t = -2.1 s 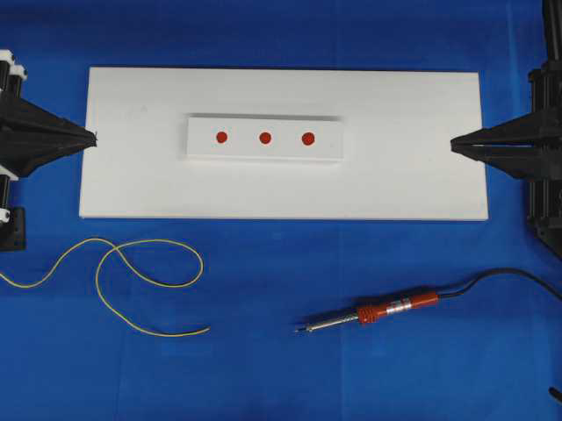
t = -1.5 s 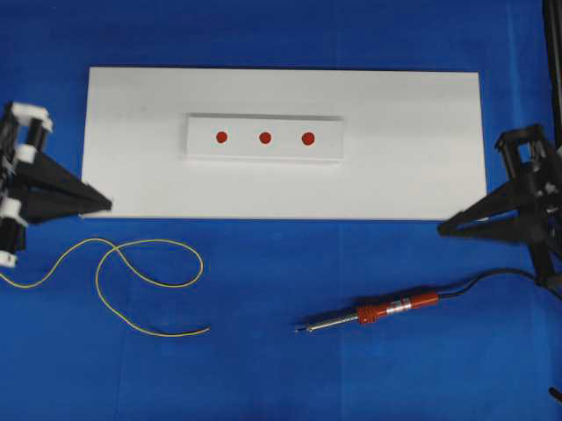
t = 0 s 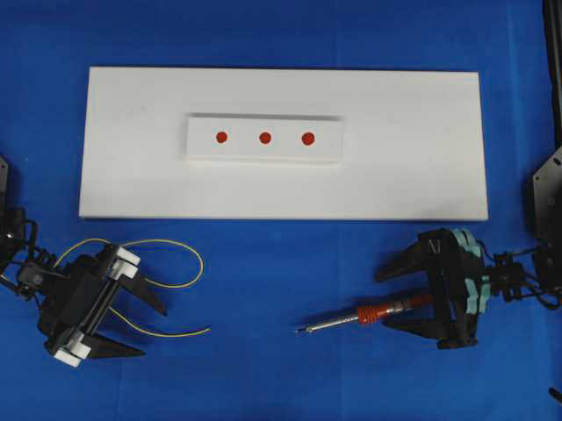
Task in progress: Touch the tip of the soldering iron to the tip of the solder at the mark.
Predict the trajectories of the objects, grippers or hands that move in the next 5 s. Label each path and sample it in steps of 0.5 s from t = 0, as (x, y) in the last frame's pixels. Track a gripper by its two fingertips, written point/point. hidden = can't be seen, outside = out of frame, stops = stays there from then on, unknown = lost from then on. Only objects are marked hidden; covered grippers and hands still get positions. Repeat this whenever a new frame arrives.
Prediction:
yellow solder wire: (119, 279) (119, 280) (117, 281) (112, 280) (112, 251) (118, 205) (115, 203) (113, 201) stops
red-handled soldering iron: (373, 313) (372, 304) (379, 305) (387, 308) (381, 250) (370, 156) (357, 145) (344, 134) (330, 124) (330, 124) (323, 127)
robot's left gripper: (160, 311)/(134, 356) (151, 329)/(148, 333) (151, 332)/(148, 336) (136, 334)/(133, 339) (146, 297)/(144, 302) (189, 171)/(190, 176) (186, 141)/(187, 146) (183, 151)/(184, 155) (176, 155)/(178, 159) (184, 158)/(185, 162) (184, 158)/(186, 162)
robot's right gripper: (389, 328)/(383, 277) (388, 306)/(387, 298) (392, 311)/(391, 304) (404, 320)/(402, 312) (396, 283)/(394, 275) (381, 167)/(383, 160) (383, 136)/(386, 129) (358, 137)/(361, 129) (341, 136)/(343, 129) stops

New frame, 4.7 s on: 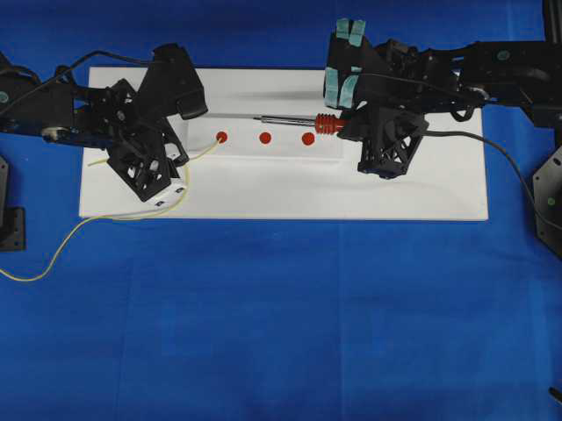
red-handled soldering iron: (330, 124) (318, 129) (306, 134) (298, 139) stops
robot's right gripper: (341, 136)/(343, 129) (339, 139)/(341, 131) (312, 140)/(313, 133) (308, 148)/(309, 141) stops

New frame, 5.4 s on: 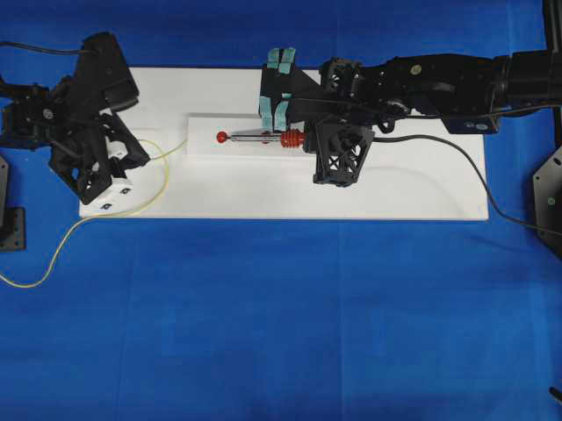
yellow solder wire: (99, 198) (99, 198) (98, 198) (109, 198) (129, 197) stops
red-handled soldering iron: (294, 139) (322, 136) (349, 133) (354, 132) (356, 132) (354, 133) (349, 136) (344, 139) (340, 141) stops
robot's left gripper: (144, 158)/(146, 162) (140, 159)/(142, 163) (140, 160)/(142, 164) (178, 155)/(180, 159) (233, 157)/(235, 161) stops
robot's right gripper: (305, 148)/(307, 141) (317, 139)/(319, 132) (366, 145)/(368, 137) (365, 143)/(367, 135) (368, 144)/(370, 137) (367, 144)/(369, 137) (356, 148)/(358, 141) (350, 150)/(352, 143) stops

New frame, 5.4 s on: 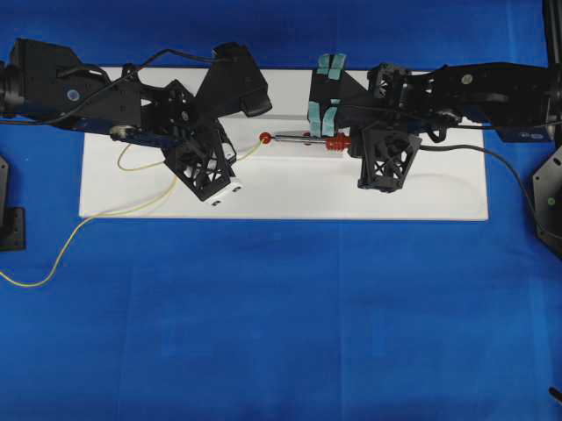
yellow solder wire: (131, 197) (130, 197) (130, 197) (118, 201) (107, 204) (109, 204) (115, 204) (140, 199) (148, 197) stops
red-handled soldering iron: (339, 142) (339, 142) (339, 142) (343, 142) (348, 143) (390, 146) (416, 147) (417, 146) (417, 146) (412, 146) (391, 144)
robot's left gripper: (232, 159)/(234, 164) (232, 159)/(234, 164) (230, 161)/(232, 165) (180, 168)/(182, 173) (175, 170)/(177, 174) (175, 171)/(177, 175) (199, 170)/(201, 175) (268, 165)/(270, 169) (284, 158)/(286, 162) stops
robot's right gripper: (352, 153)/(353, 145) (352, 153)/(353, 146) (352, 153)/(353, 145) (352, 153)/(353, 145) (360, 153)/(361, 146) (410, 158)/(412, 151) (428, 160)/(430, 153) (430, 158)/(432, 150) (430, 158)/(432, 150) (429, 158)/(431, 151) (404, 153)/(406, 146)

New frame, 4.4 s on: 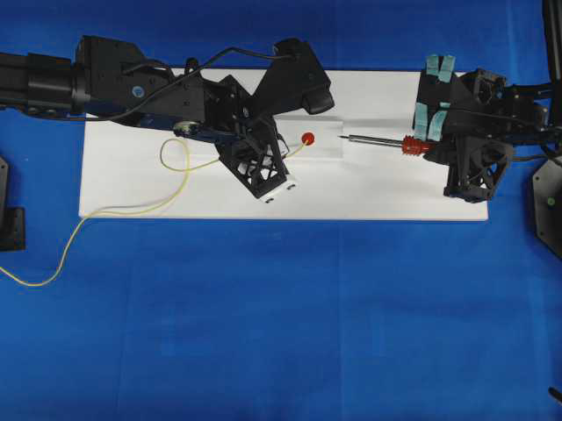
yellow solder wire: (149, 197) (149, 197) (149, 197) (149, 197) (149, 197) (149, 197) (149, 197) (149, 197) (149, 197) (146, 198) (134, 200)
red-handled soldering iron: (417, 146) (396, 144) (385, 147) (384, 147) (384, 147) (384, 147) (384, 147) (384, 147) (384, 147) (386, 146) (401, 140)
robot's left gripper: (283, 156)/(286, 160) (281, 157)/(283, 161) (281, 156)/(283, 161) (281, 157)/(283, 161) (280, 158)/(283, 162) (281, 158)/(283, 162) (280, 158)/(283, 162) (280, 158)/(283, 162) (281, 159)/(283, 163) (274, 159)/(276, 163) (224, 168)/(226, 173)
robot's right gripper: (430, 158)/(431, 151) (409, 155)/(411, 147) (398, 156)/(400, 149) stops

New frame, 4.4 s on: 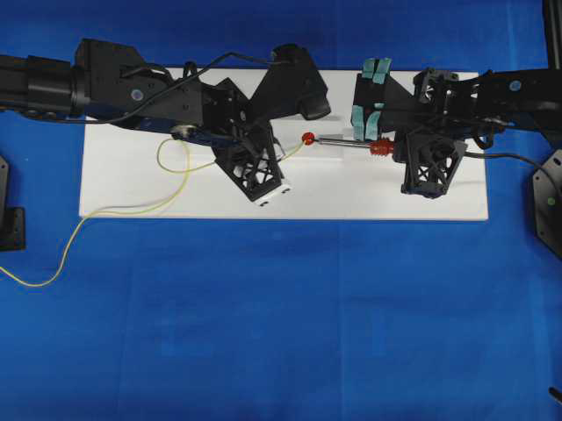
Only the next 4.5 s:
yellow solder wire: (148, 198) (136, 200) (123, 202) (114, 203) (115, 231) (120, 270) (121, 281) stops
red-handled soldering iron: (384, 147) (399, 141) (413, 135) (441, 128) (423, 190) (400, 279) (376, 315) stops
robot's left gripper: (278, 159)/(280, 163) (231, 164)/(232, 169) (206, 171)/(208, 175) (190, 173)/(191, 178) (178, 222)/(178, 227) (165, 330)/(163, 336) (172, 341)/(170, 346) (174, 317)/(157, 374) (154, 289)/(132, 347) (108, 183)/(88, 250)
robot's right gripper: (398, 157)/(400, 150) (397, 157)/(399, 149) (403, 149)/(405, 142) (450, 143)/(453, 135) (430, 189)/(431, 181) (415, 295)/(414, 287) (385, 323)/(384, 315) (386, 352)/(378, 295) (387, 296)/(380, 236) (445, 193)/(446, 126)

